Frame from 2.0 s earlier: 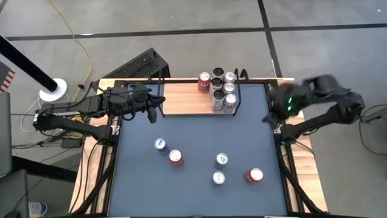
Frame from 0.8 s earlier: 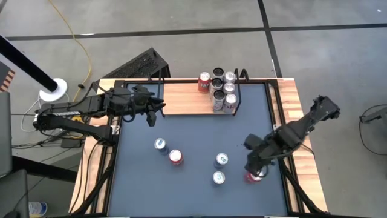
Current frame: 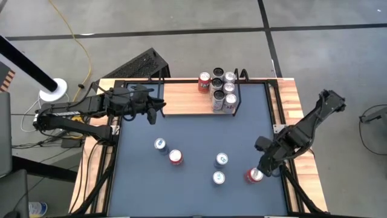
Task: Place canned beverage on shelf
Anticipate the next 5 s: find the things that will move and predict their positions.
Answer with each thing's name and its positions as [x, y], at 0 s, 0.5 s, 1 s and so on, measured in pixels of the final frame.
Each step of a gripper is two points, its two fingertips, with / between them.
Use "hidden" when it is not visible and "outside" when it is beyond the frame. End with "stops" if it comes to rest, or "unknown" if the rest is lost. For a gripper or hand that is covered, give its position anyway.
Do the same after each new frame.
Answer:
red soda can: [254, 176] [254, 176] hidden hidden hidden hidden hidden [230, 107] [214, 97] [191, 83] hidden
robot's right gripper: [262, 167]/[267, 158] [255, 177]/[260, 167] [256, 184]/[263, 170] [251, 183]/[259, 168] [252, 185]/[260, 171] [253, 181]/[260, 170] [259, 172]/[264, 162] [245, 130]/[249, 120] [216, 94]/[220, 83] [198, 92]/[197, 81] [204, 94]/[202, 84]

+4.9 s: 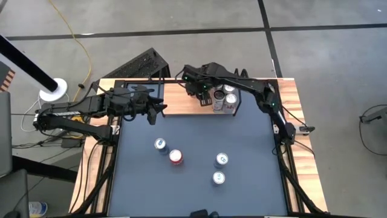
robot's left gripper: [164, 100]/[167, 105] [163, 97]/[166, 102] [163, 97]/[166, 102] [162, 98]/[166, 102] [163, 98]/[166, 103] [163, 98]/[166, 103] [178, 88]/[181, 92] [198, 99]/[198, 99] [205, 100]/[205, 100] [204, 100]/[204, 100] [202, 97]/[202, 97]
robot's right gripper: [202, 95]/[200, 85] [207, 97]/[205, 87] [207, 98]/[205, 89] [207, 100]/[205, 91] [208, 101]/[207, 88] [207, 95]/[208, 81] [230, 82]/[237, 68] [245, 87]/[251, 74] stops

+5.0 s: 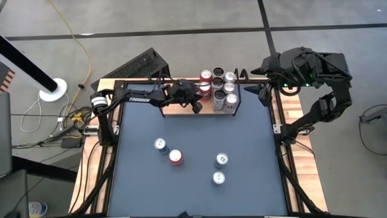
robot's left gripper: [202, 97]/[202, 97] [203, 95]/[203, 95] [204, 96]/[204, 96] [183, 110]/[183, 112] [181, 144]/[178, 154] [164, 149]/[163, 161] [139, 145]/[135, 157] [136, 151]/[132, 164] [139, 146]/[137, 160] [149, 159]/[149, 170] [151, 163]/[151, 175]
robot's right gripper: [245, 88]/[251, 74] [245, 88]/[251, 74] [238, 91]/[244, 77] [239, 94]/[243, 78] [239, 95]/[242, 80] [223, 113]/[224, 98] [177, 149]/[177, 133] [171, 167]/[173, 152] [174, 159]/[176, 145] [175, 156]/[176, 140] [173, 164]/[173, 149]

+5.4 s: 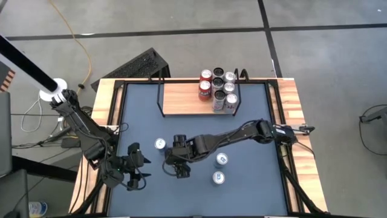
red soda can: hidden hidden [176, 157] [176, 157] [176, 157] [176, 157] [177, 157] hidden [185, 130] [193, 107] [199, 105]
robot's left gripper: [151, 163]/[151, 175] [152, 164]/[151, 175] [152, 164]/[151, 175] [152, 163]/[152, 174] [152, 162]/[152, 173] [152, 162]/[152, 173] [152, 162]/[152, 173] [152, 161]/[152, 173] [152, 161]/[152, 173] [152, 158]/[153, 170] [151, 154]/[153, 165]
robot's right gripper: [174, 166]/[173, 152] [171, 162]/[171, 147] [173, 162]/[172, 148] [174, 162]/[173, 148] [176, 163]/[174, 150] [175, 164]/[173, 151] [178, 160]/[177, 152] [183, 153]/[182, 145] [185, 134]/[185, 125] [193, 109]/[194, 100] [195, 105]/[196, 98]

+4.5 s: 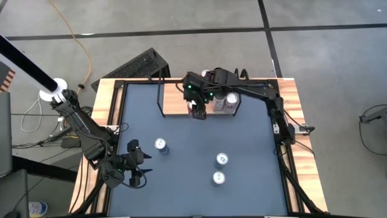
red soda can: [193, 107] [199, 105] [202, 104] [204, 103] stops
robot's left gripper: [152, 158]/[153, 170] [151, 154]/[153, 165] [153, 150]/[155, 161] [153, 150]/[155, 160] [153, 149]/[155, 159] [153, 149]/[156, 159] [153, 149]/[155, 159] [153, 149]/[156, 159] [153, 149]/[156, 160] [158, 144]/[159, 155] [162, 134]/[164, 145]
robot's right gripper: [193, 109]/[194, 100] [195, 105]/[196, 98] [199, 103]/[201, 95] [202, 104]/[204, 96] [203, 102]/[205, 94] [203, 103]/[206, 95] [203, 104]/[207, 94] [204, 104]/[207, 93] [205, 100]/[208, 88] [223, 106]/[226, 92] [243, 109]/[246, 95]

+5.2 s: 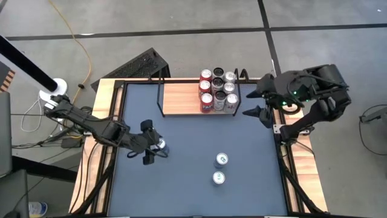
robot's left gripper: [163, 138]/[163, 149] [166, 143]/[166, 156] [152, 138]/[151, 153] [136, 132]/[136, 147] [136, 136]/[137, 150] [138, 135]/[140, 148] stops
robot's right gripper: [244, 113]/[247, 98] [241, 117]/[244, 102] [193, 124]/[196, 107] [153, 149]/[155, 134] [154, 151]/[157, 138] [153, 148]/[157, 135] [153, 147]/[156, 135] [154, 149]/[157, 136] [156, 151]/[158, 139] [156, 149]/[159, 141] [156, 141]/[159, 134]

